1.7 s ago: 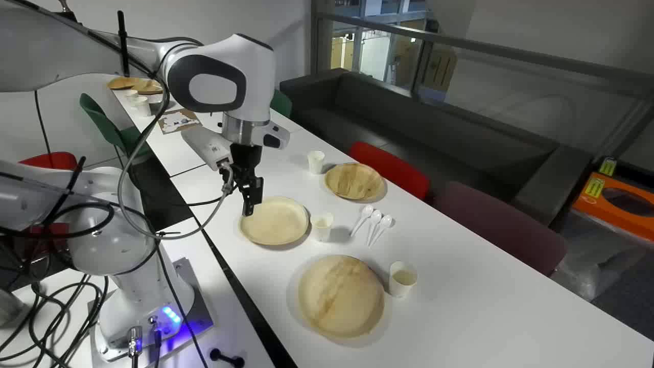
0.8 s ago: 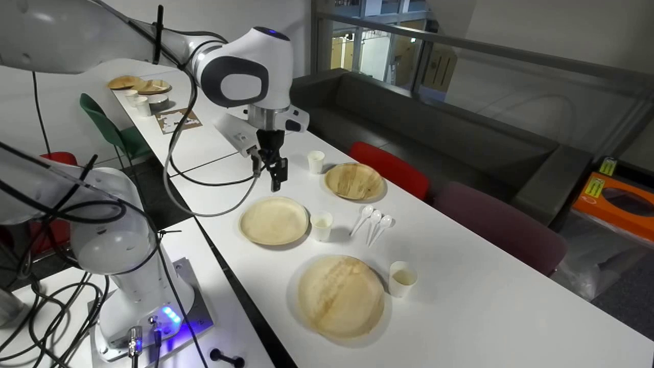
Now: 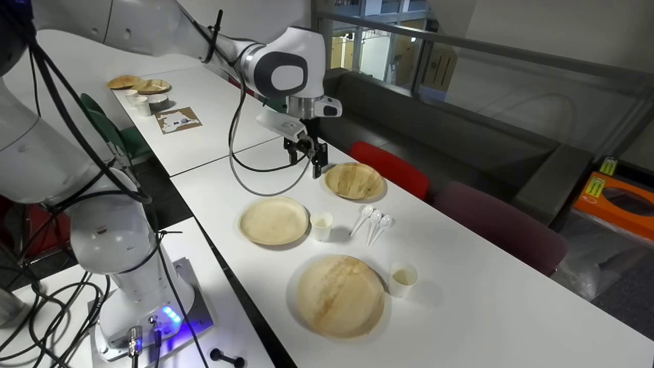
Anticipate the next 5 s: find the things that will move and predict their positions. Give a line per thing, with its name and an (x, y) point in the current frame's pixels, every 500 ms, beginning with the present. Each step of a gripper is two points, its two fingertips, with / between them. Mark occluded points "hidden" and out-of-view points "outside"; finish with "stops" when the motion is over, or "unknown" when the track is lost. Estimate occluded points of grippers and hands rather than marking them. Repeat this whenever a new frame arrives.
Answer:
gripper: (317, 178)/(296, 167) (317, 178)/(296, 166) (337, 163)/(316, 151) (361, 165)/(342, 153) (374, 182)/(356, 171) (378, 185)/(360, 173) (376, 190)/(358, 179) (368, 215)/(351, 203) (367, 218)/(350, 207) (370, 221)/(351, 210) (371, 224)/(352, 213)

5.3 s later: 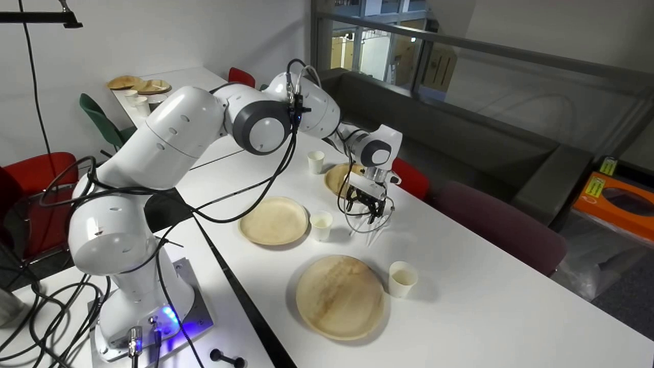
white plastic spoon: (362, 219) (362, 219) (362, 219) (361, 220) (360, 221) (359, 219) (350, 217) (345, 209) (343, 199) (336, 190) (306, 190)
gripper: (369, 224)/(349, 213) (369, 223)/(349, 212) (368, 226)/(349, 215) (362, 226)/(353, 221) (359, 224)/(357, 223) (364, 220)/(362, 219) (352, 219)/(350, 218) (345, 211)/(343, 210) (346, 198)/(344, 197) (340, 191)/(338, 191) (310, 188)/(308, 187)

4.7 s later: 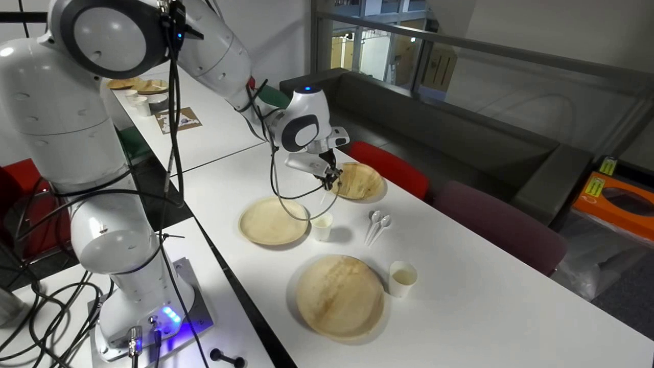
white plastic spoon: (327, 188) (288, 191) (279, 197) (276, 208) (274, 219) stops
gripper: (329, 189)/(327, 189) (290, 191)/(288, 190) (279, 199)/(278, 198) (282, 207)/(281, 206) (273, 221)/(272, 219) (271, 222)/(270, 220) (274, 225)/(268, 216) (278, 225)/(269, 211) (275, 224)/(270, 216) stops

